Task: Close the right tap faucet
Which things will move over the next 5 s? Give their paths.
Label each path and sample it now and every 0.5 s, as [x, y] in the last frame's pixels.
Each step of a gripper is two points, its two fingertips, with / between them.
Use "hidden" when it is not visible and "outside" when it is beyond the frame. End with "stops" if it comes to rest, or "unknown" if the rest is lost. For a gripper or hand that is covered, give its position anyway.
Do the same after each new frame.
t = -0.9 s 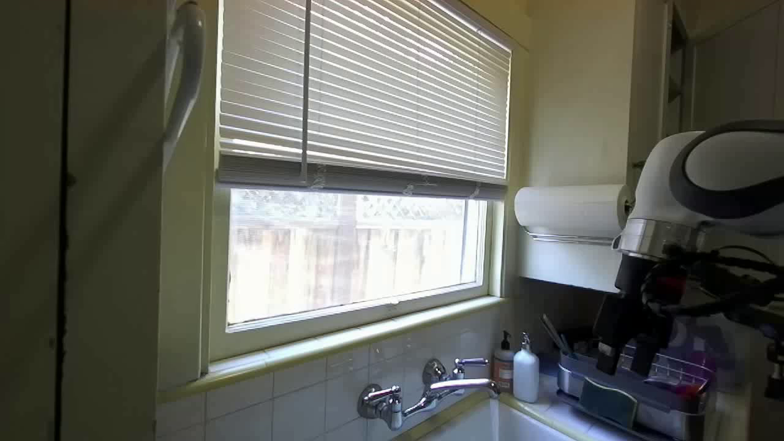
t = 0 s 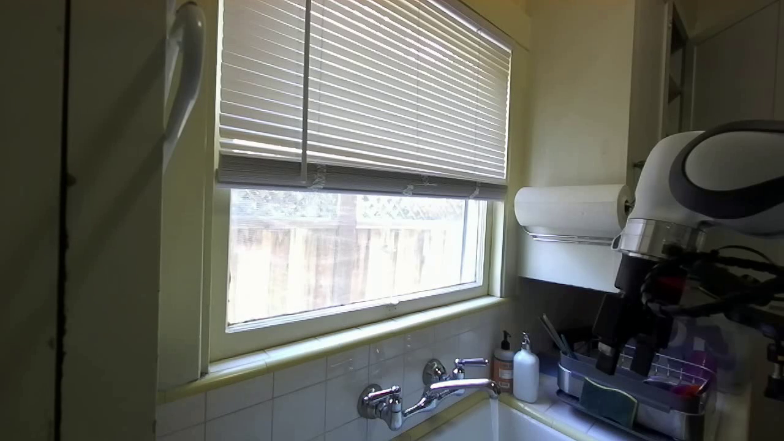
gripper: [636, 374]/[605, 374] [598, 370]/[560, 371] [577, 373]/[537, 374] [558, 373]/[528, 373] [519, 366]/[513, 366] [499, 366]/[499, 366] [495, 368]/[495, 368] [484, 367]/[484, 367] [481, 371]/[481, 371] [477, 367]/[477, 367] [475, 366]/[475, 366]

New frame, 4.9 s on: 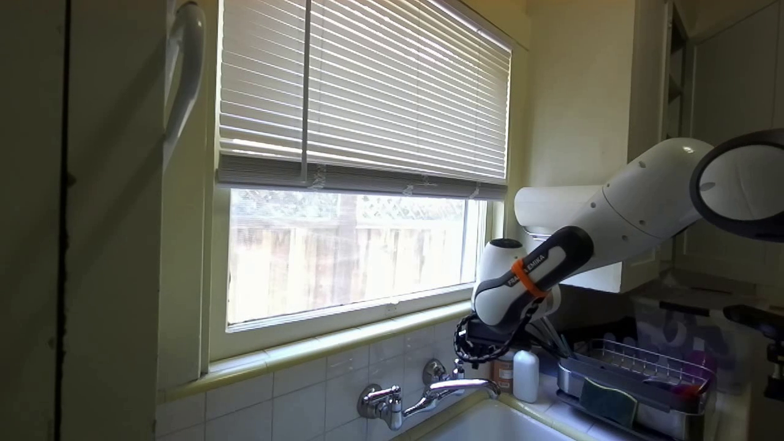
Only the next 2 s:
gripper: [475, 366]/[475, 366] [474, 366]/[474, 366] [486, 368]/[481, 367] [514, 367]/[487, 366] [539, 351]/[504, 352]

